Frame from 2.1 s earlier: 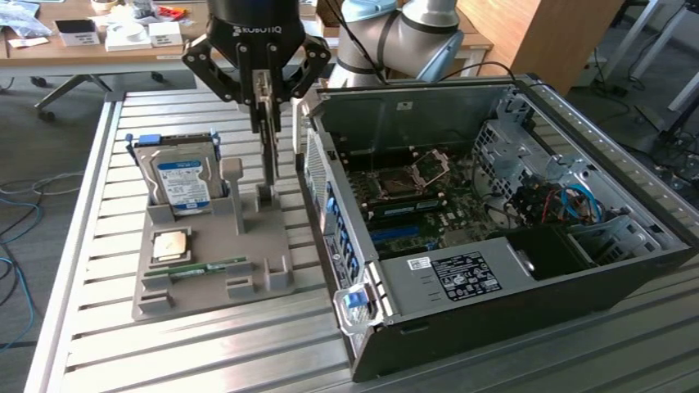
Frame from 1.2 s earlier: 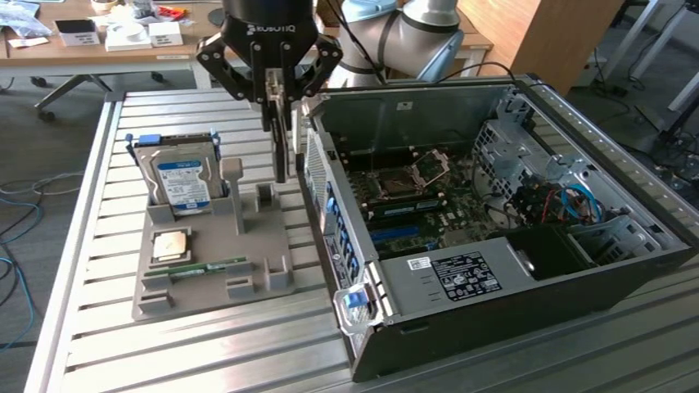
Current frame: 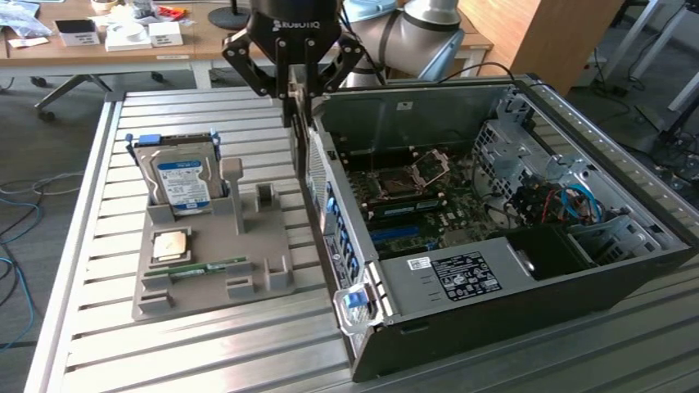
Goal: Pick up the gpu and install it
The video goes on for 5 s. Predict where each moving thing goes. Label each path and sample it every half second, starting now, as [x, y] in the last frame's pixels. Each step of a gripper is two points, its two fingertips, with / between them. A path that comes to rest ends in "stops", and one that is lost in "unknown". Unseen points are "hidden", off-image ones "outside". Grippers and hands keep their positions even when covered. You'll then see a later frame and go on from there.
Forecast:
green graphics card with black fan: [299, 129] [310, 128] [320, 126] [331, 125] [343, 124] [355, 122] [368, 121] [381, 119] [393, 118] [405, 117] [416, 116]
gripper: [303, 123]/[288, 124] [313, 121]/[298, 122] [322, 120]/[307, 121] [332, 119]/[318, 120] [343, 118]/[329, 119] [355, 117]/[341, 118] [368, 115]/[354, 116] [381, 114]/[368, 115] [394, 113]/[380, 114] [406, 112]/[393, 113] [419, 111]/[407, 111]

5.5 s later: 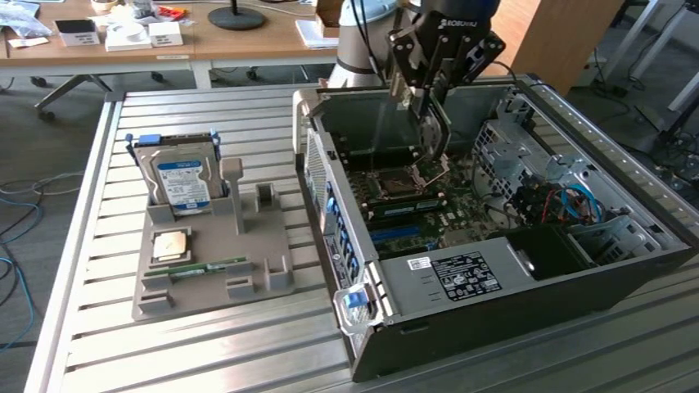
green graphics card with black fan: [428, 115] [440, 113] [450, 112] [458, 111] [466, 110] [473, 109] [478, 108] [483, 107] [487, 105] [492, 106] [496, 107]
gripper: [432, 110]/[419, 110] [444, 109]/[431, 109] [455, 108]/[443, 108] [465, 107]/[453, 107] [472, 106]/[460, 107] [480, 105]/[468, 106] [489, 104]/[477, 105] [495, 104]/[484, 104] [495, 104]/[484, 104] [500, 104]/[489, 104] [506, 105]/[495, 106]

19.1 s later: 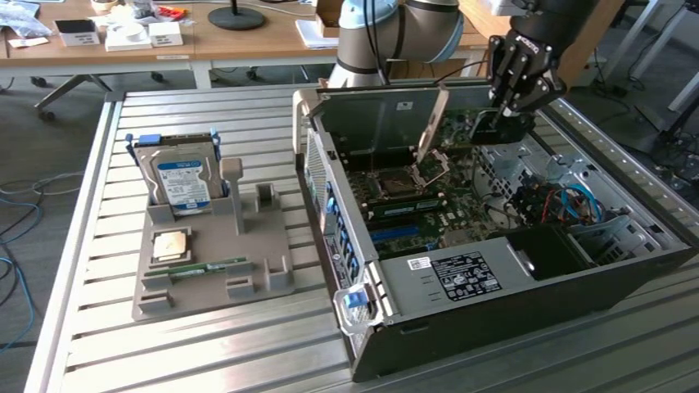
green graphics card with black fan: [478, 127] [477, 130] [475, 133] [472, 135] [470, 138] [468, 140] [467, 141] [466, 142] [465, 143] stops
gripper: [491, 117]/[497, 125] [490, 120]/[496, 128] [488, 123]/[494, 131] [485, 125]/[490, 133] [484, 127]/[490, 135] [482, 129]/[488, 137] [481, 132]/[487, 140] [481, 132]/[487, 140] [481, 133]/[486, 141] [477, 134]/[483, 142] [474, 135]/[479, 143]

